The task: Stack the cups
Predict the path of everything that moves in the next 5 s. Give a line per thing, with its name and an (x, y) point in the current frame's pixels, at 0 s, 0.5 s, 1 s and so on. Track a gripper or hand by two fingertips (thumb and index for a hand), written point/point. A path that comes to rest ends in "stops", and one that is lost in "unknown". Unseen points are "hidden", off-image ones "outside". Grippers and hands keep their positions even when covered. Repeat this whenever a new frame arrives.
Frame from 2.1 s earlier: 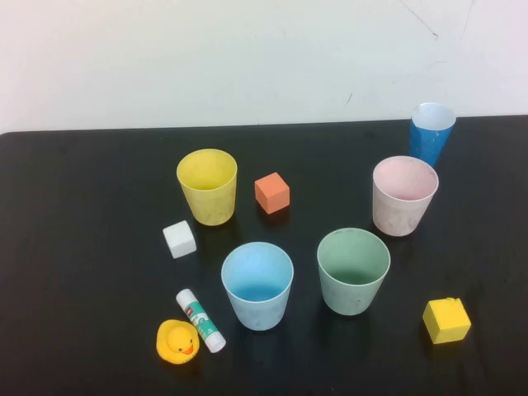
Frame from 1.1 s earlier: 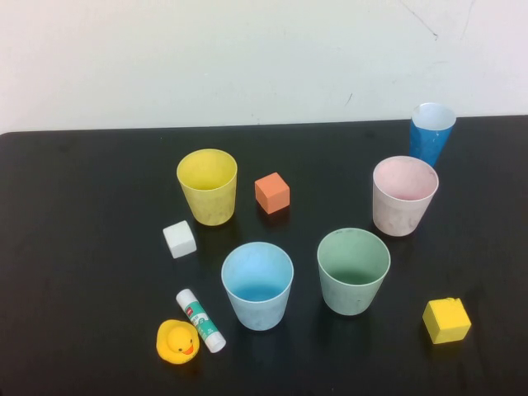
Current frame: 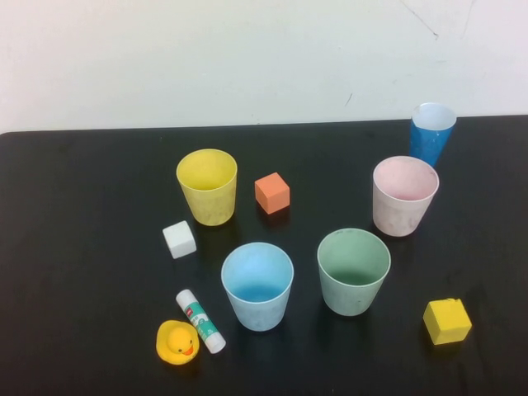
light blue cup: (257, 285) (257, 285) (257, 285) (257, 285) (259, 243) (243, 202) (212, 181) (205, 175) stops
green cup: (353, 271) (353, 271) (353, 271) (353, 271) (353, 271) (353, 271) (353, 271) (353, 271) (355, 270) (358, 270) (367, 257)
robot's left gripper: outside outside (144, 237)/(174, 255) (230, 235)/(262, 260) (249, 253)/(251, 255) (184, 104)/(186, 105) (186, 145)/(193, 148) (160, 70)/(192, 82) outside outside outside
robot's right gripper: outside outside outside outside outside outside outside outside (403, 244)/(420, 204) (359, 242)/(373, 208) (354, 243)/(355, 240)

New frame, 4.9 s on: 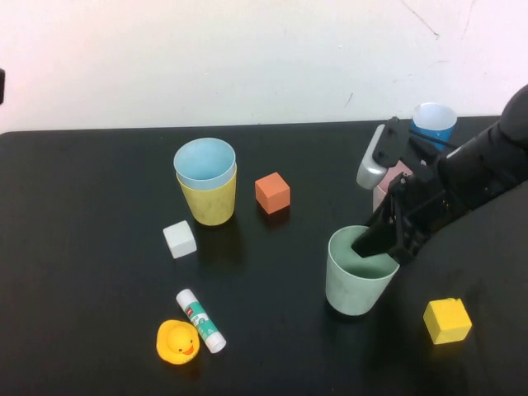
green cup: (361, 270) (392, 205) (402, 160) (401, 151) (404, 143) (406, 152) (407, 165) (407, 172) (407, 172) (314, 117) (211, 131)
pink cup: (404, 196) (404, 196) (404, 197) (407, 192) (411, 186) (410, 185) (407, 184) (405, 184) (405, 184) (307, 131) (210, 143)
robot's left gripper: outside outside (32, 115)/(37, 117) (35, 112)/(39, 114) (34, 110)/(38, 112) (34, 110)/(38, 112) (34, 110)/(38, 112) (39, 113)/(43, 115) (40, 114)/(44, 115) (40, 115)/(44, 116) (27, 131)/(29, 131)
robot's right gripper: (357, 252)/(361, 242) (371, 142)/(371, 140) (405, 134)/(406, 132) (406, 125)/(407, 123) (410, 116)/(411, 114) (411, 122)/(413, 120) (407, 137)/(418, 120) (390, 159)/(400, 144) (372, 198)/(382, 186) (289, 126)/(290, 124) (200, 160)/(201, 157)

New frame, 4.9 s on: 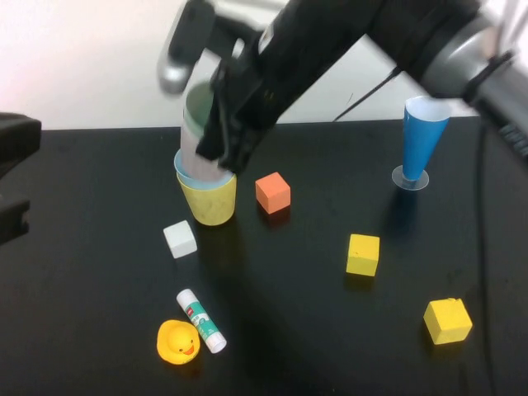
green cup: (212, 126) (209, 152) (206, 155) (207, 156) (201, 157) (194, 158) stops
pink cup: (210, 139) (208, 163) (206, 166) (207, 166) (202, 166) stops
robot's left gripper: (31, 130)/(35, 131) (23, 131)/(24, 131) outside/(0, 113) outside outside outside outside outside stops
robot's right gripper: (204, 153)/(205, 150) (199, 174)/(202, 163) (190, 142)/(197, 119) (267, 13)/(268, 11) (451, 107)/(451, 106) (509, 295)/(509, 294) outside outside outside outside outside

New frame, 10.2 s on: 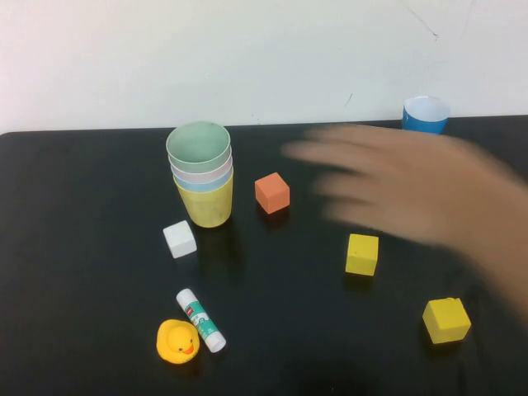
light blue cup: (203, 177) (204, 176) (213, 180) (221, 176) (225, 169) (224, 169) (224, 166) (188, 155) (154, 174) (198, 247) (198, 249)
green cup: (200, 159) (203, 153) (395, 198) (436, 209) stops
pink cup: (201, 168) (203, 167) (212, 171) (219, 167) (251, 207) (293, 286) (301, 296) (305, 297) (307, 297) (307, 297) (389, 290)
yellow cup: (205, 188) (205, 186) (215, 191) (222, 187) (226, 180) (225, 179) (224, 178) (226, 177) (232, 180) stops
tall blue footed glass: (422, 141) (422, 141) (422, 141) (422, 141) (419, 140) (378, 134) (317, 153) (314, 212) (333, 210) (347, 127) (346, 128)
yellow cube: (362, 254) hidden (362, 254) (362, 254) (362, 254) (362, 254) (362, 254) (367, 261) (375, 271) (375, 271) hidden
white and teal glue stick: (200, 321) (200, 321) (200, 321) (200, 321) (201, 320) (201, 318) (201, 318) (201, 318) (208, 328) (226, 354) (226, 354)
hand on the left: (327, 212)/(285, 150) (193, 178)/(203, 154) (372, 218)/(381, 191) (263, 181)/(262, 155) (237, 227)/(239, 205) (251, 262)/(247, 229) (209, 185)/(210, 150) (168, 174)/(183, 153) (136, 204)/(145, 176) (180, 268)/(164, 238) (341, 328)/(326, 302)
hand on the right: outside outside outside outside outside (382, 131)/(362, 83) (379, 125)/(361, 61) (398, 177)/(373, 135) (343, 226)/(317, 196) (368, 150)/(368, 106) outside

